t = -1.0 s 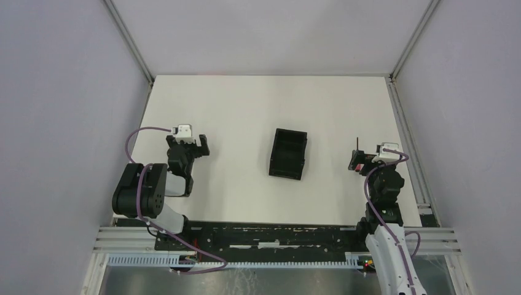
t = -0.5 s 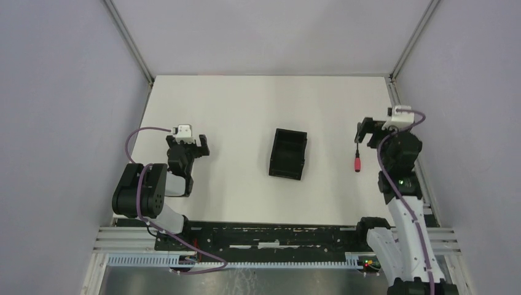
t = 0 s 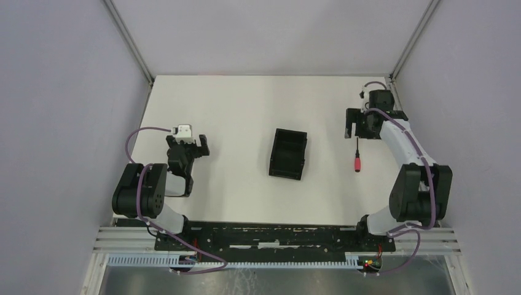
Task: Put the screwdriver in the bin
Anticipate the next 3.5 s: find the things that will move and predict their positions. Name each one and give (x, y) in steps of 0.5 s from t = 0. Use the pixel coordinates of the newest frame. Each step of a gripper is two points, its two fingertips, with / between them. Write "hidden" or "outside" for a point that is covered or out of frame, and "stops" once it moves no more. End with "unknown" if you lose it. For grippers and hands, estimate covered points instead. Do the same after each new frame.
red-handled screwdriver: (357, 155) (355, 153) (338, 134) (306, 133) (289, 149) (287, 158) stops
robot's right gripper: (347, 134)/(368, 136) (352, 162)/(358, 162) (356, 142)/(358, 142) (290, 144)/(293, 143) (286, 158)/(289, 157) (283, 161)/(294, 157) (280, 139)/(303, 133) (333, 136)/(359, 136)

